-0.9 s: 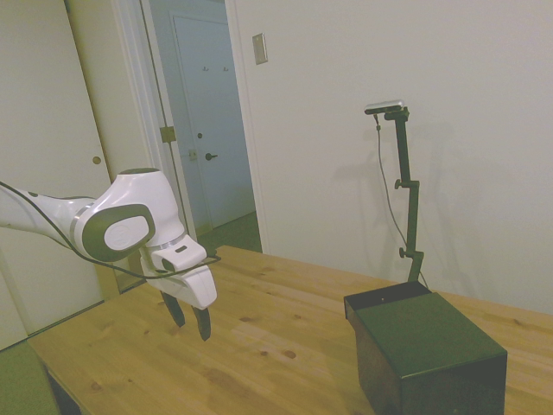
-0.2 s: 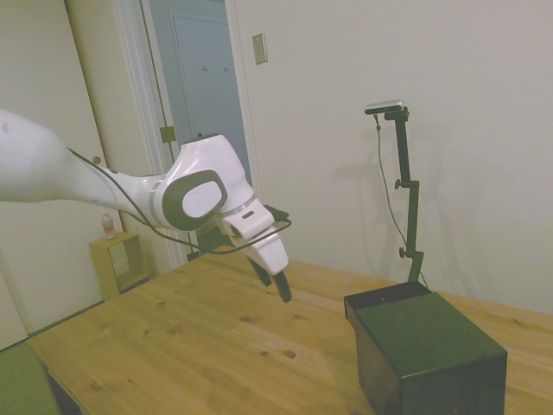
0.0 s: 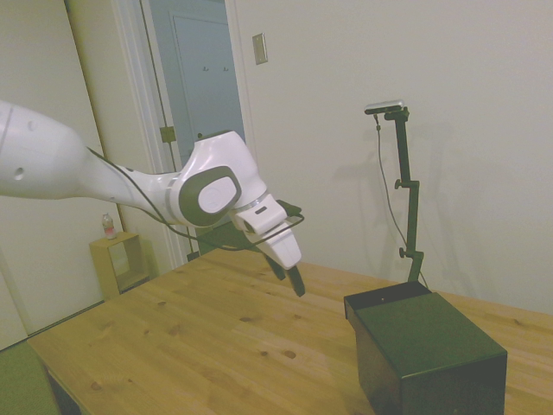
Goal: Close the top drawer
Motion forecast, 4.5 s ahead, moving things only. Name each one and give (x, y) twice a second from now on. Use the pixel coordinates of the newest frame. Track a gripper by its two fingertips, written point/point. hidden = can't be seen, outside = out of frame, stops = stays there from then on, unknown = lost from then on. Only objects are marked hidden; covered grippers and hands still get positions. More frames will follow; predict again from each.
black drawer: (399, 316) (399, 316) (399, 316) (399, 316) (399, 316) (399, 316) (402, 323) (403, 326) (404, 327) hidden
gripper: (302, 291)/(285, 276) (349, 281)/(334, 265) (357, 282)/(345, 263) (361, 283)/(351, 263) (367, 287)/(363, 276) (366, 289)/(366, 288) (368, 298)/(368, 298) (356, 304)/(356, 304) (364, 296)/(364, 296) (392, 298)/(392, 298)

